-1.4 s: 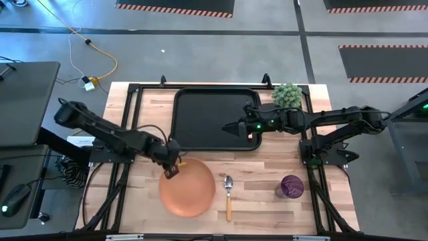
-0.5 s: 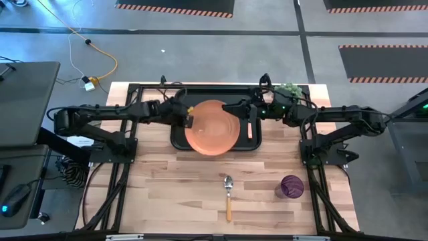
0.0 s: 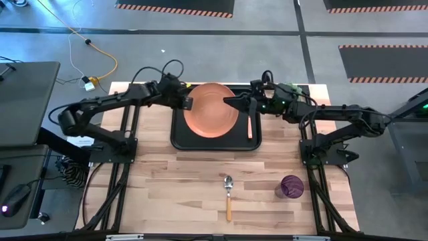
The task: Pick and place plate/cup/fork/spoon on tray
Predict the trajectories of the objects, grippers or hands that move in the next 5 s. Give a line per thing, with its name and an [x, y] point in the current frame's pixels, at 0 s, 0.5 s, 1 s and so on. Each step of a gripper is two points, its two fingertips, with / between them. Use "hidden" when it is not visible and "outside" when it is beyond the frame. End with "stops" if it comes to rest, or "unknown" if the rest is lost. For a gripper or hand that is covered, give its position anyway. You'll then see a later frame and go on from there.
robot's left gripper: [187, 104]/[187, 104] [194, 108]/[194, 108] [195, 111]/[195, 111] [193, 110]/[193, 110] [191, 108]/[192, 108] [188, 103]/[190, 103] [183, 115]/[184, 116] [178, 124]/[179, 125] [178, 129]/[179, 130] stops
robot's right gripper: [225, 100]/[224, 99] [225, 98]/[224, 97] [225, 98]/[224, 97] [225, 98]/[224, 97] [225, 98]/[224, 97] [224, 101]/[223, 100] [222, 125]/[222, 123] [224, 147]/[223, 144] [230, 139]/[232, 135] [241, 152]/[245, 150] [231, 174]/[237, 171]

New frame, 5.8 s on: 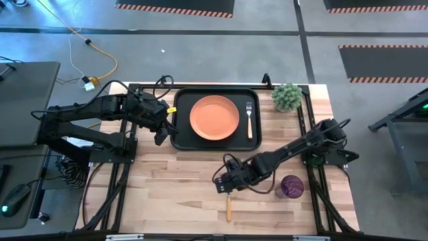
spoon with yellow handle: [229, 198] [229, 198] [229, 198] [229, 198] [229, 198] [230, 198] [231, 197] [233, 196] [233, 194] [232, 185] [235, 165]
robot's right gripper: [224, 190]/[231, 188] [223, 195]/[230, 194] [224, 199]/[231, 198] [225, 200]/[232, 199] [225, 197]/[232, 197] [228, 194]/[233, 194] [233, 192]/[234, 192] [232, 192]/[234, 192] [232, 189]/[232, 189] [228, 184]/[228, 184] [232, 169]/[232, 169]

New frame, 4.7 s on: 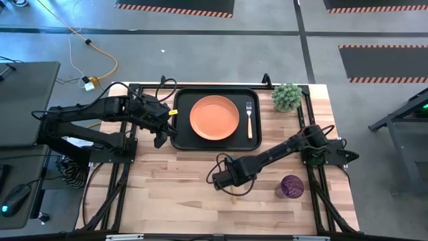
spoon with yellow handle: [231, 181] [238, 155] [244, 129] [245, 110] [248, 102] [244, 114] [244, 115] [243, 120] stops
robot's right gripper: [230, 180]/[230, 180] [238, 159]/[238, 159] [250, 128]/[250, 128] [244, 109]/[244, 109] [246, 99]/[246, 99] [242, 112]/[242, 112] [243, 113]/[243, 113] [241, 118]/[241, 118] stops

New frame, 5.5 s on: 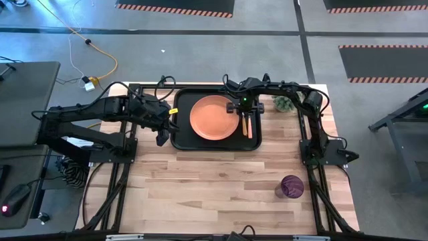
robot's right gripper: [241, 117]/[243, 117] [241, 117]/[244, 117] [247, 109]/[249, 109] [233, 106]/[235, 105] [237, 127]/[240, 125] [266, 142]/[268, 140] [282, 146]/[283, 144] [290, 158]/[291, 155] [290, 175]/[290, 167] [294, 179]/[293, 170] [294, 181]/[293, 173]

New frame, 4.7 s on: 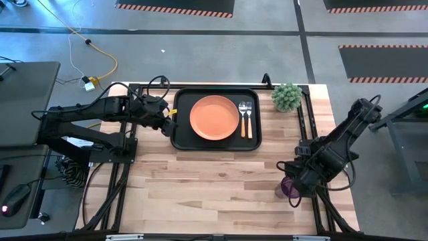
purple cup: [290, 187] [291, 187] [288, 188] [263, 175] [237, 156] [222, 154] [219, 160] stops
robot's right gripper: [295, 180]/[294, 172] [295, 182]/[295, 176] [290, 181]/[290, 181] [269, 166]/[269, 166] [242, 146]/[242, 146] [224, 144]/[224, 144] [223, 153]/[223, 153] stops

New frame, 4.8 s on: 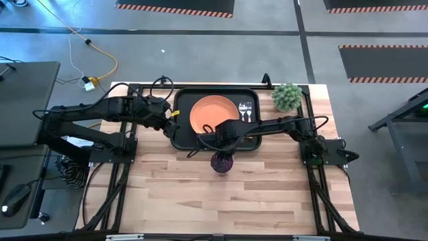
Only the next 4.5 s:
robot's left gripper: [176, 124]/[179, 126] [176, 124]/[179, 126] [176, 124]/[179, 126] [176, 124]/[179, 126] [176, 125]/[179, 128] [176, 125]/[179, 128] [176, 125]/[179, 128] [178, 124]/[181, 127] [185, 118]/[188, 120] [188, 113]/[191, 115]
robot's right gripper: [225, 155]/[225, 155] [225, 155]/[225, 155] [224, 155]/[224, 154] [222, 156]/[224, 154] [223, 159]/[226, 155] [224, 158]/[227, 155] [221, 154]/[224, 150] [223, 147]/[226, 144] [232, 138]/[235, 134] [240, 130]/[242, 126]

